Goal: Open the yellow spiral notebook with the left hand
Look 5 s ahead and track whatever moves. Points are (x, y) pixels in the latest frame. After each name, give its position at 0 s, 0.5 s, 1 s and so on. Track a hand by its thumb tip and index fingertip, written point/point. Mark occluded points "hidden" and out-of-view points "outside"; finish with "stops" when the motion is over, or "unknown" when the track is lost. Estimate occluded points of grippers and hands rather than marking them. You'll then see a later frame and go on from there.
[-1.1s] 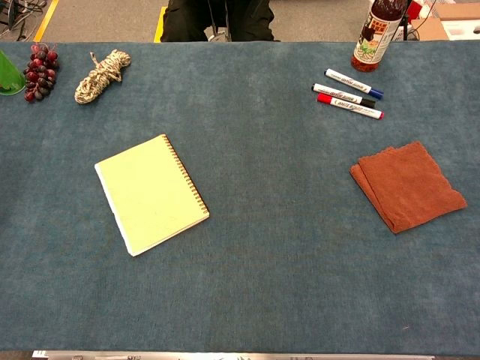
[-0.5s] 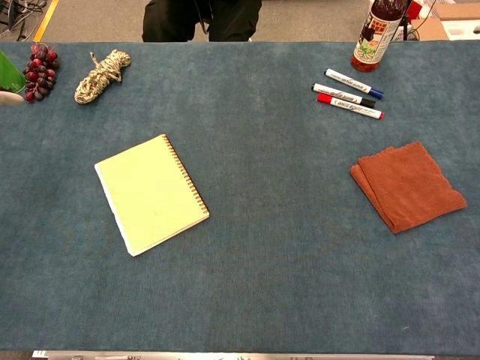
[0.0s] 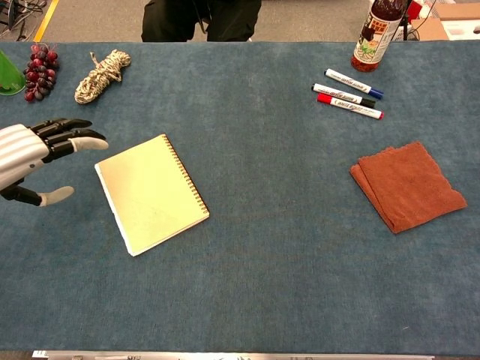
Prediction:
yellow spiral notebook: (151, 194) (151, 194) (151, 194) (153, 194) (170, 193) (185, 187) (196, 181) (186, 183) (143, 182) (116, 179) (132, 185)
left robot hand: (72, 191)/(107, 146) (109, 205)/(143, 174) (113, 211)/(148, 187) (117, 211)/(151, 187) (138, 214)/(163, 194) (162, 201)/(183, 182) (184, 183)/(197, 177) (170, 178)/(179, 177) (114, 168)/(122, 169) (98, 162)/(105, 165) (174, 171)/(181, 176)

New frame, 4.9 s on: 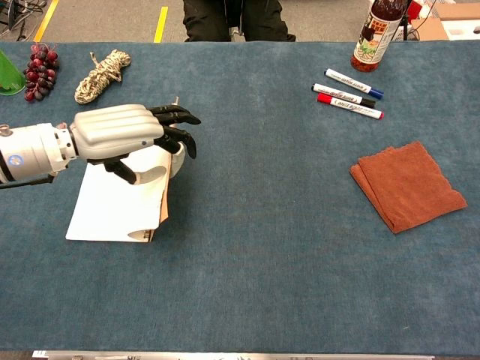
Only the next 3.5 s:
yellow spiral notebook: (127, 182) (152, 197) (158, 214) stops
left robot hand: (165, 170)/(172, 175) (209, 176)/(218, 176) (216, 189)/(237, 175) (207, 171)/(242, 127) (174, 153)/(203, 106) (113, 120)/(137, 66) (27, 119)/(41, 63) outside

